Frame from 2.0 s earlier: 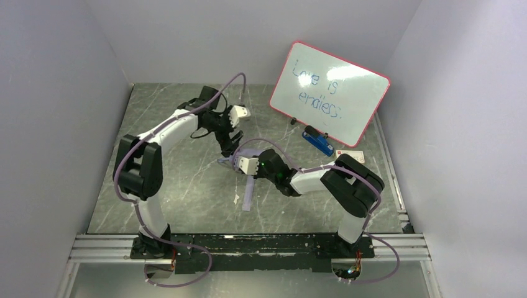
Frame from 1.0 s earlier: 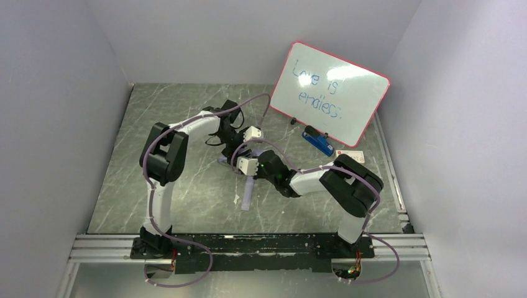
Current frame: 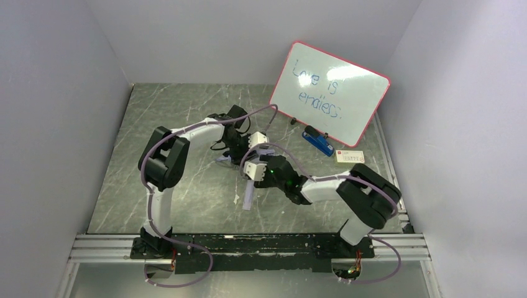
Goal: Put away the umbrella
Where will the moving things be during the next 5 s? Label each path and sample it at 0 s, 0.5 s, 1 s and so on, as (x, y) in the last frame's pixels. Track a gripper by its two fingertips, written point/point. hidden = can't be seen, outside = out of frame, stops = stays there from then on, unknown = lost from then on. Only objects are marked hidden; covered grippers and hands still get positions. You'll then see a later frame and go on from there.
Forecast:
robot's left gripper: (246, 158)/(246, 167) (245, 158)/(246, 166) (246, 153)/(248, 162) (246, 150)/(249, 159) (247, 151)/(249, 159) (247, 152)/(249, 160) (246, 153)/(248, 160) (246, 153)/(248, 160) (244, 155)/(246, 165) (226, 149)/(231, 160) (209, 138)/(219, 150)
robot's right gripper: (266, 173)/(270, 157) (274, 169)/(288, 156) (297, 139)/(317, 137) (288, 123)/(308, 118) (275, 130)/(288, 119) (269, 155)/(273, 142) (267, 162)/(268, 147) (266, 163)/(267, 152) (265, 164)/(266, 157) (266, 163)/(267, 156) (267, 160)/(269, 151)

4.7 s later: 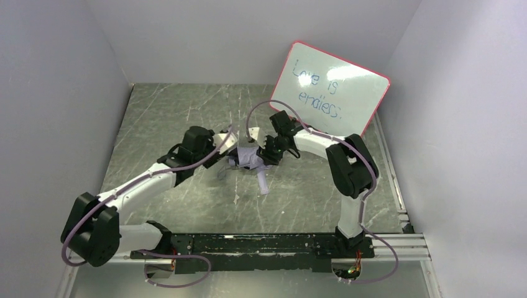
robot's left gripper: (208, 143)/(215, 154) (221, 127)/(231, 141) (241, 133)/(247, 149) (243, 143)/(246, 158) (248, 151)/(250, 165) (250, 154)/(251, 162) stops
robot's right gripper: (266, 163)/(268, 155) (267, 157)/(269, 148) (267, 157)/(269, 148) (267, 157)/(269, 149) (267, 157)/(269, 149) (267, 157)/(269, 149) (267, 158)/(270, 148) (271, 161)/(279, 146) (274, 159)/(289, 152) (284, 155)/(306, 157) (278, 160)/(300, 160)

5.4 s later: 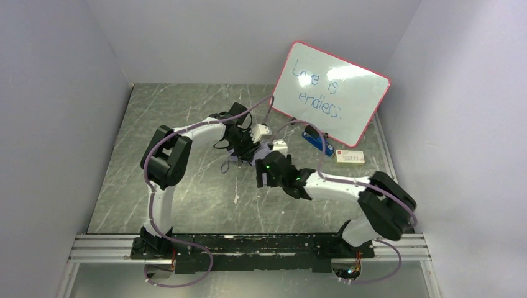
robot's right gripper: (258, 177)/(277, 173) (257, 178)/(273, 175) (260, 177)/(271, 175) (263, 176)/(268, 175) (258, 176)/(268, 174) (262, 179)/(270, 177) (264, 177)/(266, 177) (265, 177)/(265, 177) (260, 188)/(260, 188) (265, 195)/(265, 195) (265, 200)/(265, 200)

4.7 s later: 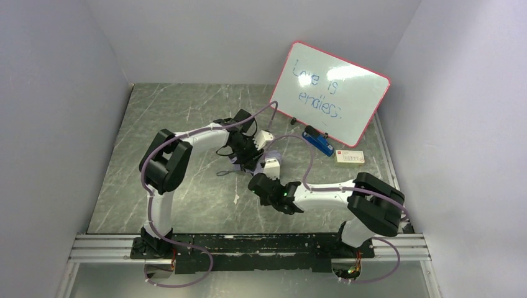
robot's right gripper: (265, 197)/(265, 197) (265, 201)/(265, 201) (265, 205)/(267, 205) (276, 206)/(287, 206) (287, 184)/(302, 187) (298, 148)/(319, 155) (285, 134)/(302, 124) (275, 147)/(276, 130) (267, 168)/(264, 151) (266, 172)/(263, 156) (265, 167)/(264, 161)

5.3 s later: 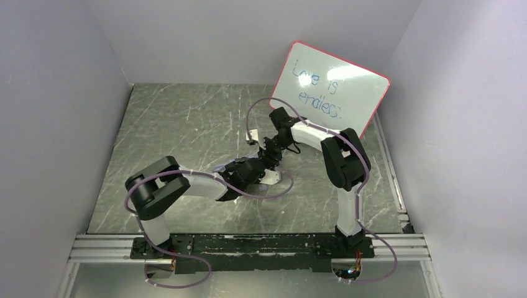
robot's left gripper: (246, 158)/(248, 169) (224, 151)/(231, 167) (192, 140)/(206, 153) (219, 132)/(228, 148) (240, 144)/(244, 160) (246, 149)/(247, 166) (247, 157)/(247, 171) (247, 160)/(247, 170) stops
robot's right gripper: (264, 168)/(263, 161) (264, 167)/(264, 160) (264, 168)/(264, 159) (261, 166)/(262, 158) (261, 167)/(262, 158) (261, 167)/(262, 158) (261, 167)/(262, 158) (260, 167)/(261, 158) (260, 167)/(261, 158) (261, 171)/(264, 155) (267, 166)/(279, 154)

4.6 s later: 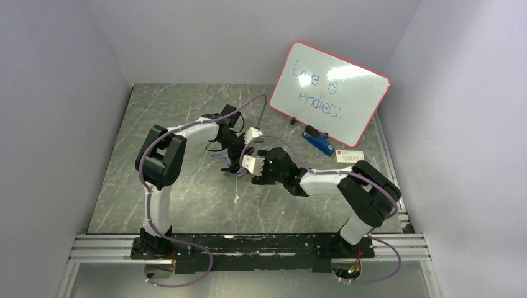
robot's right gripper: (262, 173)/(265, 156) (268, 165)/(282, 156) (273, 177)/(286, 179) (260, 175)/(273, 177) (255, 178)/(268, 174) (257, 177)/(264, 174) (262, 176)/(263, 175) (264, 181)/(264, 181) (265, 200)/(265, 200) (267, 191)/(278, 194) (269, 180)/(274, 187)

